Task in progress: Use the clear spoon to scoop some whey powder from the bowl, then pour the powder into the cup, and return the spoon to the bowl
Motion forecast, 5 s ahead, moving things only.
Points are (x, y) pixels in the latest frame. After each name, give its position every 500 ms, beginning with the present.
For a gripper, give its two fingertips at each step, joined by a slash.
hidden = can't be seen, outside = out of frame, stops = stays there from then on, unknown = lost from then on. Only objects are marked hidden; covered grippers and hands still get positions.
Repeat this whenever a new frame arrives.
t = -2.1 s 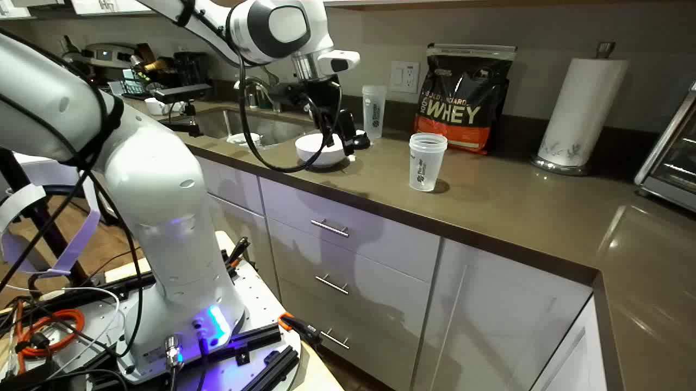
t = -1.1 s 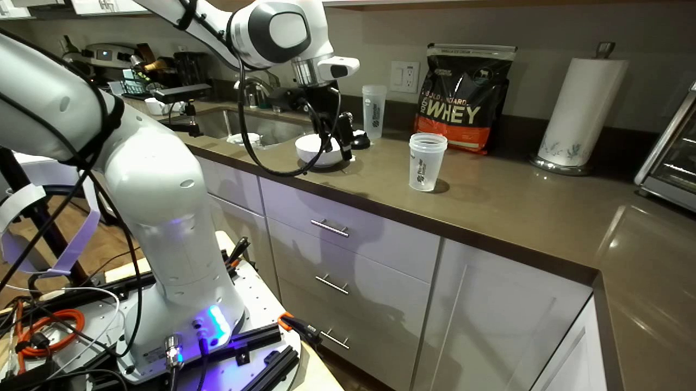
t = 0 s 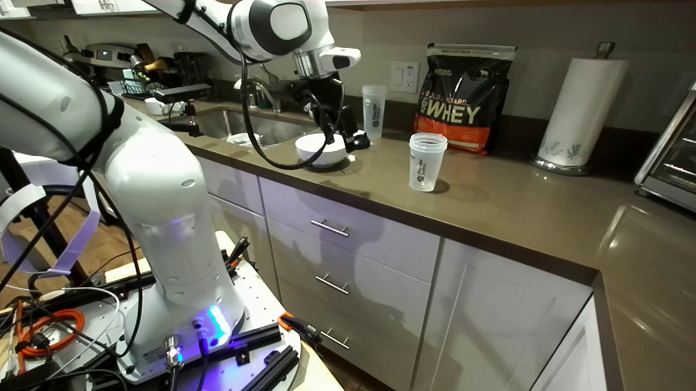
gripper: (350, 151)/(333, 144) (351, 142)/(329, 137) (359, 132)/(331, 134) (362, 131)/(332, 138) (362, 131)/(333, 140) (362, 131)/(333, 140) (370, 127)/(340, 137) (373, 118)/(344, 127) (370, 118)/(340, 123) (367, 126)/(338, 129) (363, 135)/(335, 138)

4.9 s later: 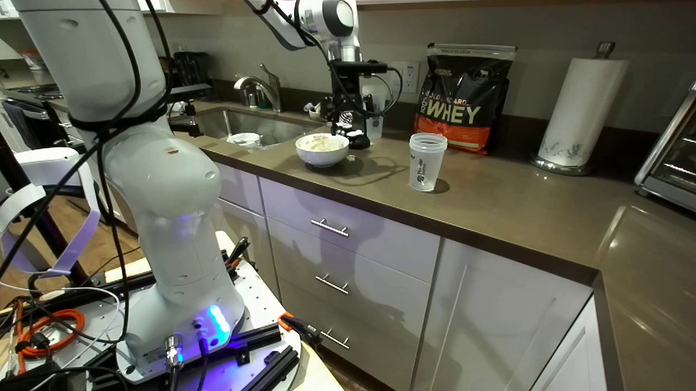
clear plastic scoop: (335, 144) (335, 144) (335, 144) (335, 144) (335, 144) (336, 144) (336, 144) (336, 144) (336, 143) (335, 136) (335, 130)
gripper: (364, 133)/(335, 136) (359, 141)/(337, 143) (358, 145)/(336, 146) (355, 148)/(337, 149) (353, 150)/(339, 151) (347, 151)/(344, 151) (346, 150)/(344, 150) (351, 149)/(339, 150) (345, 150)/(343, 150) (346, 144)/(344, 144) (345, 135)/(343, 135)

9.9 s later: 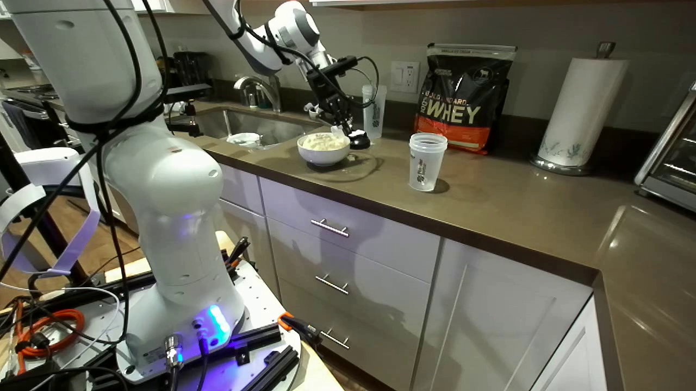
clear plastic scoop: (338, 131) (339, 134) (337, 135) (332, 139) (327, 142) (323, 143) (324, 141) (324, 141) (322, 142) stops
gripper: (350, 134)/(349, 135) (350, 135)/(349, 136) (349, 136)/(347, 136) (343, 140)/(341, 140) (337, 144)/(336, 144) (333, 146)/(332, 147) (335, 145)/(333, 146) (335, 145)/(333, 146) (333, 146)/(332, 146) stops

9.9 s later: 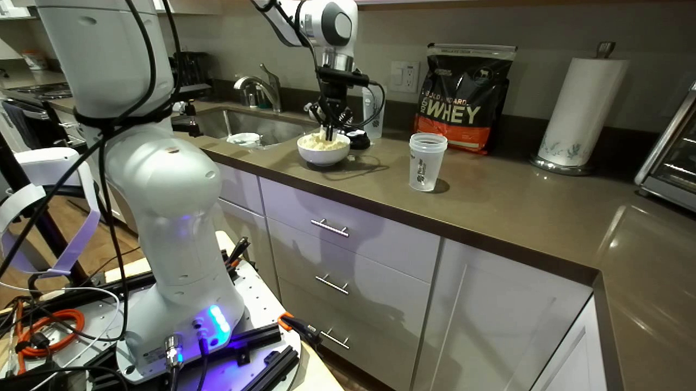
clear plastic scoop: (323, 136) (323, 129) (323, 122) (321, 113) (319, 108) (324, 104) (334, 98) (351, 93) (368, 94) (386, 99) (396, 105)
gripper: (330, 141)/(328, 141) (328, 136)/(327, 135) (329, 127)/(327, 127) (327, 119)/(326, 119) (322, 115)/(321, 114) (323, 113)/(322, 113) (336, 104)/(334, 104) (351, 99)/(349, 99) (366, 99)/(364, 99) (378, 106)/(377, 106) (386, 112)/(384, 112)

